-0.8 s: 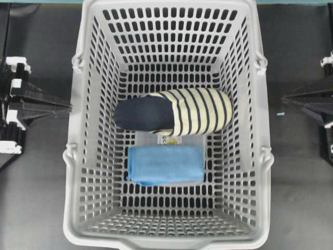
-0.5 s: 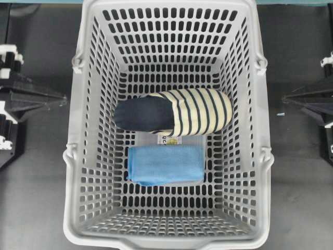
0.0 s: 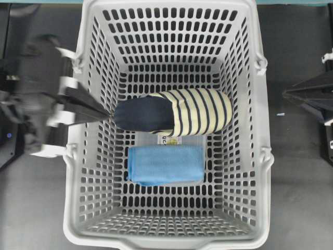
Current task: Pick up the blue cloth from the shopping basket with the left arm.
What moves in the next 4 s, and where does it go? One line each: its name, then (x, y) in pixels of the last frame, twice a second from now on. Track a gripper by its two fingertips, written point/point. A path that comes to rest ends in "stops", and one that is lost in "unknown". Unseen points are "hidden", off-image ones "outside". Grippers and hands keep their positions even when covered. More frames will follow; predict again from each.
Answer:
blue cloth: (166, 165) (166, 165) (166, 165) (166, 165) (167, 165) (172, 153) (177, 144) (175, 143) (174, 142)
robot's left gripper: (118, 113)/(117, 117) (162, 124)/(160, 144) (177, 136)/(176, 175) (178, 146)/(176, 182) (170, 155)/(169, 173) (182, 151)/(182, 162) (173, 136)/(173, 148) (172, 135)/(172, 147) (169, 135)/(169, 147)
robot's right gripper: (297, 100)/(297, 87) (301, 112)/(299, 64) (302, 111)/(300, 64) (301, 107)/(300, 60) (301, 105)/(300, 59) (306, 104)/(305, 57) stops

